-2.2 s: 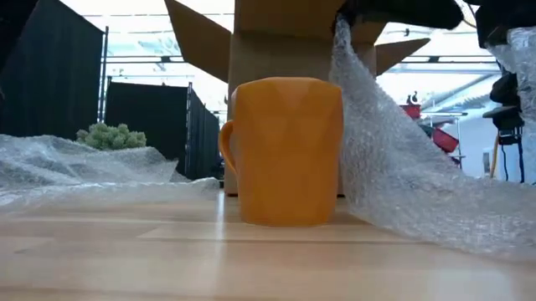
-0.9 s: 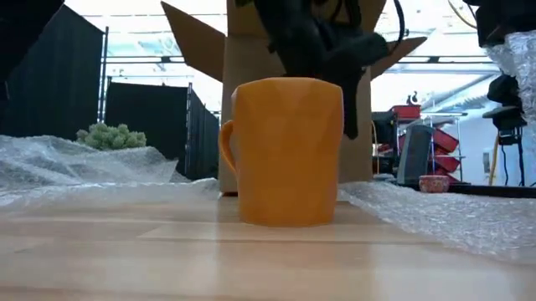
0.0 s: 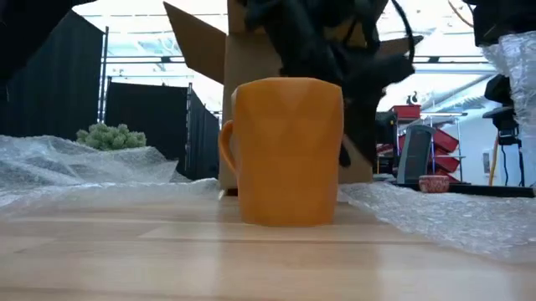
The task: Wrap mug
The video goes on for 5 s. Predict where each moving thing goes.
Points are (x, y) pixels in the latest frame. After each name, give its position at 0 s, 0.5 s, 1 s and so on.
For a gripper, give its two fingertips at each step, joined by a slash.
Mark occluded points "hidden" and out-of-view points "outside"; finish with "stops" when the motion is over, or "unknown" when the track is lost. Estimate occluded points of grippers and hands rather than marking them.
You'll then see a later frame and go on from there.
bubble wrap sheet: (476, 194) (479, 192) (476, 184) (472, 176) (469, 167) (470, 154) (472, 140) (475, 130) (481, 135) (486, 140) (487, 145)
left gripper: (345, 166)/(374, 166) (333, 191)/(345, 191) (337, 177)/(349, 177) (341, 164)/(353, 163) (345, 150)/(357, 149) (397, 124)/(407, 123) (449, 98)/(458, 97) (498, 76)/(508, 76) outside outside outside

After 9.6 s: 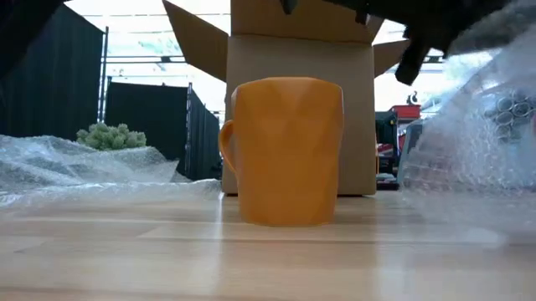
bubble wrap sheet: (486, 138) (497, 141) (505, 148) (504, 153) (502, 155) (500, 155) (504, 160) (510, 160) (514, 150) (513, 135) (514, 134)

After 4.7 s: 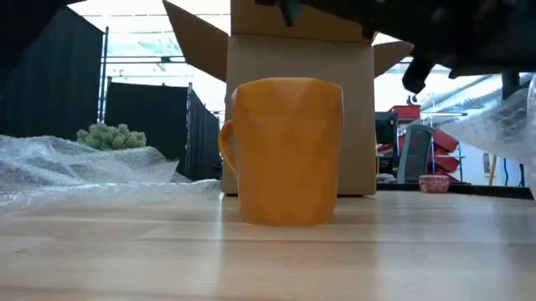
bubble wrap sheet: (513, 130) (515, 137) (517, 144) (518, 146) (519, 144) (516, 130) (516, 120) (517, 112) (520, 100) (523, 90) hidden

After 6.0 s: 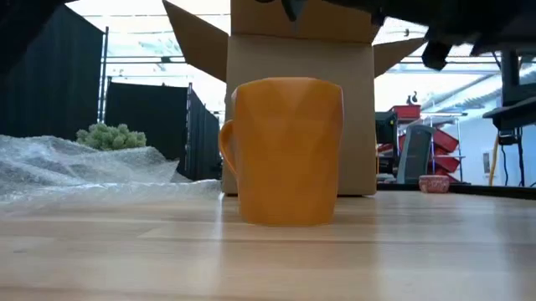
bubble wrap sheet: hidden hidden hidden hidden hidden (526, 146) (530, 166) (530, 172) (529, 172) (528, 172) (533, 177)

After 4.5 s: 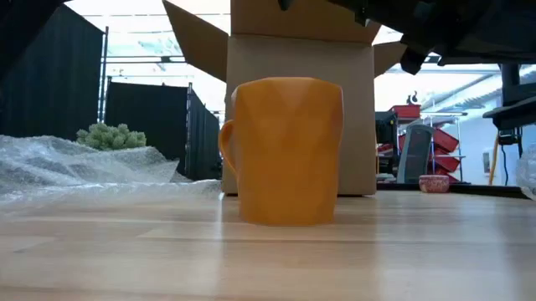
bubble wrap sheet: (528, 172) (533, 177) hidden (530, 151) (528, 93) hidden hidden hidden hidden (531, 146) (529, 135)

